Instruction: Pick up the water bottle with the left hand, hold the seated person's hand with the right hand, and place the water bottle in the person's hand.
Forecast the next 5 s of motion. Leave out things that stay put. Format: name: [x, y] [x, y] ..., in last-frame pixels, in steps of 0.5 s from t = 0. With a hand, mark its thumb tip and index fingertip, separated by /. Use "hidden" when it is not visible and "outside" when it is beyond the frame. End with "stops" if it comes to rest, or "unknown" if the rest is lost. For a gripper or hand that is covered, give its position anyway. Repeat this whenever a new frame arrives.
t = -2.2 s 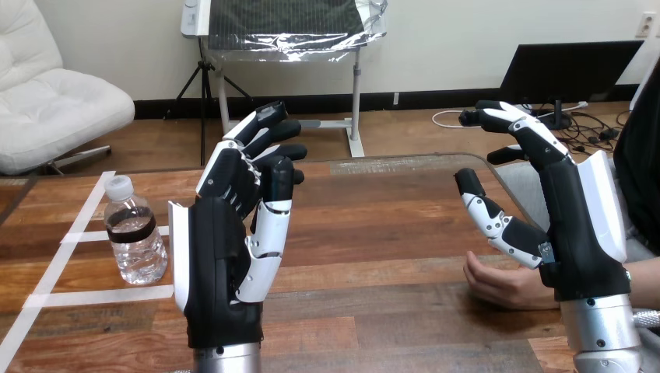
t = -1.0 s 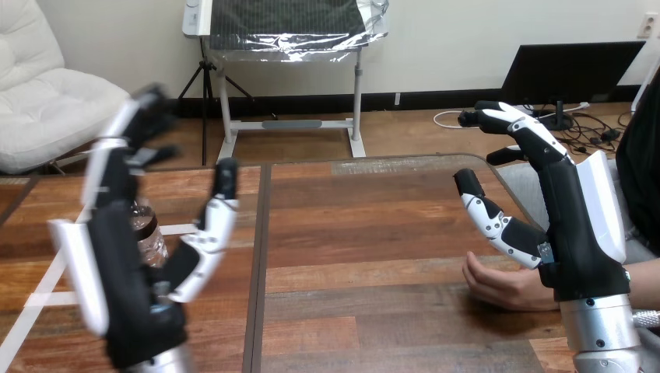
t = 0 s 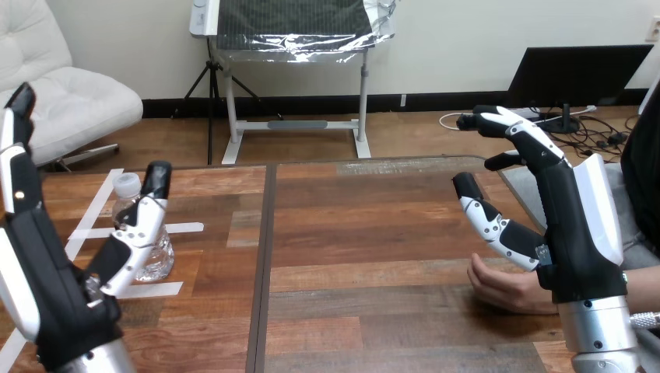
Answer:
left robot hand: [160, 163]/[27, 86] [159, 171]/[30, 103] [174, 184]/[65, 128] [188, 194]/[102, 144] [195, 192]/[116, 144] [198, 189]/[120, 142] [197, 190]/[119, 144] [194, 194]/[118, 150] [191, 199]/[117, 157] [187, 205]/[115, 164] [188, 208]/[118, 170]

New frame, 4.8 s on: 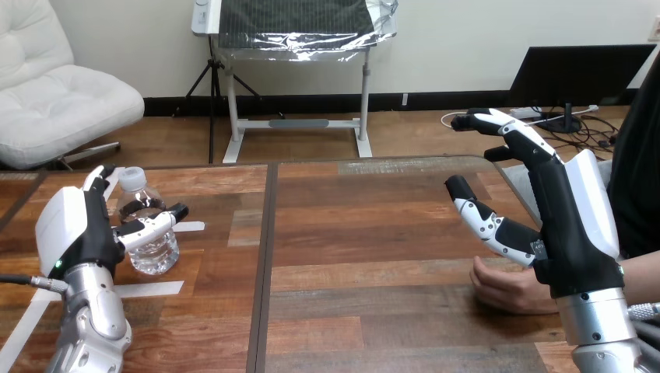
clear plastic water bottle: [145, 224] [152, 222] [158, 220] [164, 218] [177, 218] [188, 220] [192, 224] [196, 227] [200, 230] [203, 231] [211, 231]
left robot hand: [185, 208]/[114, 168] [193, 208]/[122, 172] [202, 208]/[130, 176] [210, 208]/[138, 180] [221, 211]/[154, 179] [226, 212]/[166, 176] [228, 213]/[173, 177] [230, 213]/[180, 177] [231, 213]/[186, 177] [234, 213]/[188, 179] [239, 211]/[194, 181]

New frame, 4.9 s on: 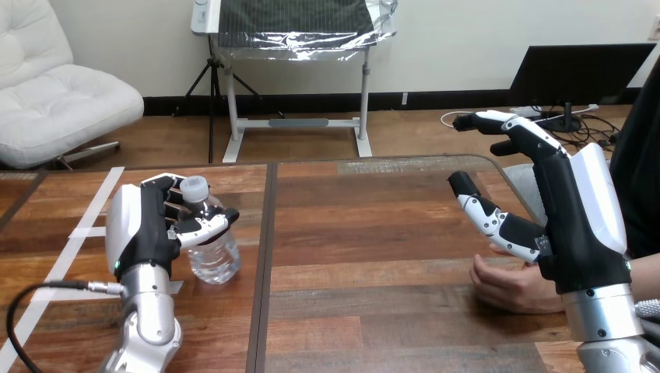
clear plastic water bottle: [207, 232] [226, 227] [258, 239] [276, 244] [285, 236] [291, 221] [294, 202] [297, 183] stops
left robot hand: [236, 213]/[190, 181] [249, 204]/[212, 180] [279, 217]/[248, 191] [296, 221]/[267, 195] [304, 214]/[275, 187] [311, 200]/[282, 171] [317, 182]/[285, 149] [322, 164]/[288, 128] stops
right robot hand: [454, 175]/[455, 124] [453, 176]/[455, 124] [451, 185]/[454, 130] [440, 208]/[452, 138] [446, 253]/[456, 164] [481, 288]/[481, 188] [538, 293]/[533, 194] [596, 299]/[584, 201] [610, 308]/[593, 213] [614, 318]/[592, 227] [617, 328]/[590, 240]
human hand on the left: outside outside [458, 150]/[457, 167] [455, 159]/[455, 177] [453, 169]/[454, 188] [452, 173]/[455, 193] stops

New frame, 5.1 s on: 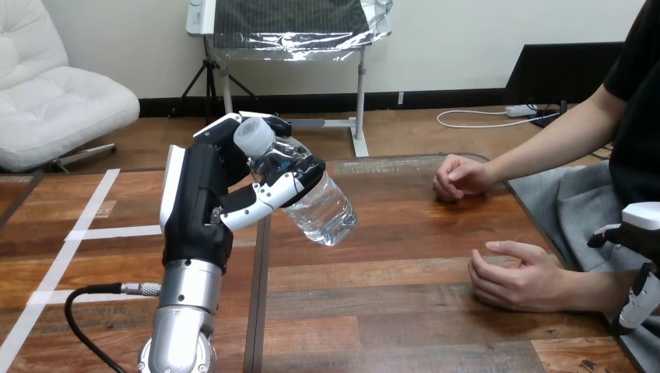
clear plastic water bottle: [298, 182] [293, 182] [290, 182] [289, 183] [288, 183] [288, 184] [287, 184] stops
left robot hand: [322, 163]/[289, 127] [317, 162]/[284, 126] [313, 161]/[280, 126] [313, 161]/[280, 126] [313, 162]/[280, 127] [312, 162]/[279, 128] [312, 162]/[279, 129] [311, 163]/[278, 129] stops
right robot hand: [618, 330]/[590, 243] [622, 339]/[592, 257] [618, 344]/[589, 263] [609, 342]/[581, 261] [606, 337]/[578, 258] [605, 334]/[576, 256] [605, 332]/[577, 256] [604, 331]/[579, 256] stops
human hand on the right: [486, 245]/[474, 250] [484, 244]/[474, 250] [483, 243]/[473, 248] [483, 240]/[473, 245] [483, 235]/[473, 240] [484, 230]/[473, 236] [484, 227]/[473, 233] [483, 225]/[473, 231] [483, 223]/[472, 229] stops

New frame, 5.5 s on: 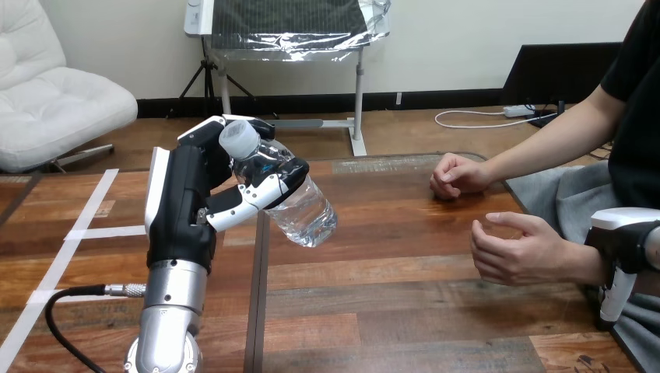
right robot hand: [602, 326]/[585, 252] [597, 313]/[585, 249] [594, 307]/[584, 248] [592, 306]/[584, 247] [589, 305]/[584, 246] [586, 298]/[580, 238] [578, 287]/[577, 227] [572, 282]/[575, 222] [572, 280]/[575, 220] [572, 278]/[576, 218] [563, 266]/[571, 205]
human hand on the right: [487, 216]/[475, 222] [485, 214]/[475, 219] [484, 214]/[475, 218] [482, 216]/[474, 219] [481, 217]/[473, 220] [479, 210]/[472, 213] [475, 201]/[470, 203] [474, 196]/[469, 198] [474, 194]/[470, 196] [475, 193]/[471, 195] [468, 183]/[464, 186]

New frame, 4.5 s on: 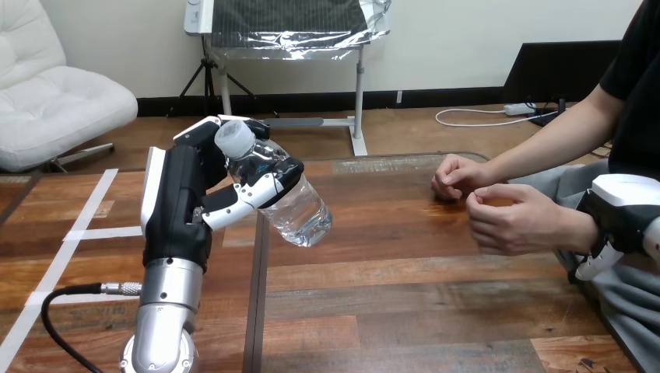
clear plastic water bottle: [275, 184] [278, 181] [281, 178] [283, 178] [288, 176] [296, 173] [305, 167] [342, 149] [367, 132] [377, 126] [388, 125]
left robot hand: [300, 163]/[268, 129] [304, 159]/[272, 125] [307, 157]/[275, 123] [309, 156]/[277, 122] [314, 155]/[282, 121] [323, 153]/[292, 118] [333, 149]/[301, 112] [372, 133]/[339, 93] [403, 117]/[368, 77] [416, 113]/[382, 73] [428, 115]/[394, 74]
right robot hand: [572, 278]/[576, 218] [563, 266]/[571, 205] [553, 253]/[566, 191] [543, 244]/[559, 180] [533, 236]/[547, 166] [519, 231]/[534, 158] [505, 227]/[519, 150] [487, 224]/[498, 142] [477, 222]/[487, 136] [477, 223]/[487, 136] [481, 226]/[491, 140]
human hand on the right: [475, 193]/[471, 195] [468, 183]/[464, 186] [460, 174]/[454, 179] [449, 170]/[435, 179] [436, 163]/[415, 188] [419, 159]/[397, 197] [400, 157]/[381, 207] [385, 149]/[362, 215] [385, 141]/[354, 211] [390, 138]/[358, 187] [399, 138]/[368, 175]

